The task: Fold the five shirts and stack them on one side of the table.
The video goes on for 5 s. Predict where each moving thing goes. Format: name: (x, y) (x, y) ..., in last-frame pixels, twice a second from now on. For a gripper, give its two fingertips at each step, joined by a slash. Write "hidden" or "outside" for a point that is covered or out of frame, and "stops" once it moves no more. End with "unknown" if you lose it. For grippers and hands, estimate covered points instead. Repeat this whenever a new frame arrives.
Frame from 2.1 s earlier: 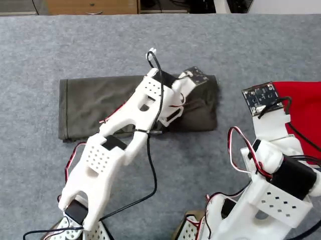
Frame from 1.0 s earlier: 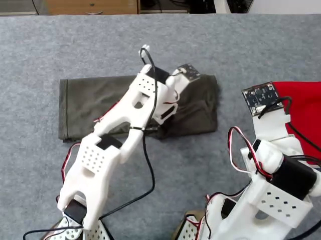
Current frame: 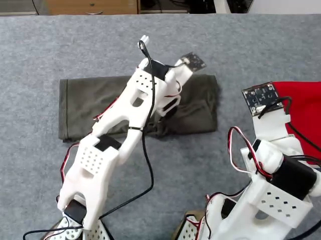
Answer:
olive green shirt: (138, 106) (138, 106) (138, 106) (138, 106) (139, 106) (140, 106) (139, 105) (141, 104) (151, 104) (165, 104) (173, 104)
left gripper: (159, 119)/(162, 119) (111, 107)/(123, 106) (71, 98)/(89, 97) (60, 108)/(76, 105) (64, 109)/(75, 107) (71, 108)/(77, 107) (71, 103)/(75, 102) (77, 97)/(81, 96) (108, 99)/(112, 100) (147, 102)/(151, 103) (174, 104)/(178, 105)

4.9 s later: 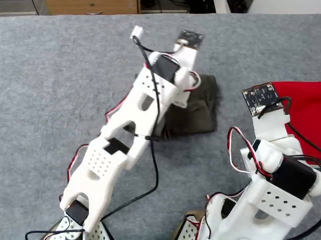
olive green shirt: (173, 104) (176, 104) (180, 103) (180, 106) stops
left gripper: (172, 104)/(176, 106) (183, 104)/(186, 104) (196, 106)/(200, 106) (200, 110)/(210, 113) (165, 89)/(177, 91) (92, 85)/(104, 83) (63, 97)/(72, 95) (34, 109)/(40, 107) (5, 121)/(9, 119) (5, 123)/(9, 120) outside
right gripper: (262, 152)/(266, 151) (261, 152)/(265, 151) (261, 152)/(265, 151) (261, 152)/(265, 151) (261, 152)/(265, 151) (229, 135)/(233, 133) (221, 117)/(225, 115) (213, 99)/(218, 96) (205, 82)/(210, 77) (196, 99)/(201, 96) (191, 100)/(195, 97)

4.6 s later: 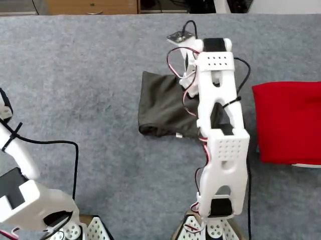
right gripper: (195, 102)/(199, 100) (191, 99)/(195, 97) (186, 96)/(191, 93) (177, 102)/(180, 99) (158, 122)/(162, 119) (152, 128)/(156, 126) (155, 126)/(159, 123) (158, 123)/(161, 121) (156, 89)/(160, 87) (145, 94)/(149, 91) (156, 86)/(159, 84)

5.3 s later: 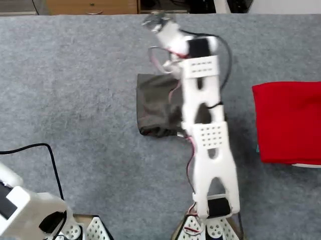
right gripper: (179, 78)/(183, 76) (207, 84)/(211, 82) (210, 76)/(214, 74) (194, 100)/(198, 98) (194, 127)/(198, 125) (182, 126)/(186, 124) (156, 134)/(159, 132) (147, 127)/(151, 125) (173, 105)/(177, 103) (189, 102)/(210, 101) (191, 109)/(217, 109)

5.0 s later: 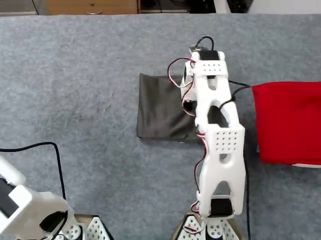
olive green shirt: (179, 108) (181, 98) (184, 87) (186, 77) (186, 75) (186, 73) (186, 73) (186, 73) (183, 70) (178, 71) (186, 80)
right gripper: (191, 109)/(217, 109) (195, 98)/(213, 93) (199, 86)/(209, 77) (203, 75)/(206, 62) (204, 68)/(212, 59) (205, 62)/(218, 58) (193, 66)/(212, 68) (185, 72)/(205, 80) (183, 76)/(196, 82) (182, 81)/(186, 83) (191, 85)/(195, 85)

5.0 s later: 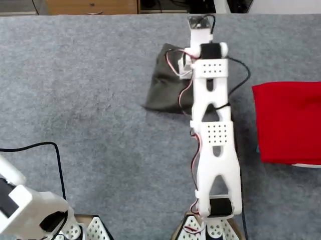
olive green shirt: (186, 80) (218, 93) (261, 100) (283, 106) (291, 113) (295, 119) (295, 119) (291, 119) stops
right gripper: (191, 85)/(195, 85) (215, 90)/(219, 89) (261, 99)/(265, 98) (291, 104)/(295, 103) (311, 107)/(315, 106) outside (292, 110)/(300, 107) (267, 106)/(275, 104) (275, 97)/(282, 95) (261, 103)/(267, 102) (243, 111)/(249, 110)

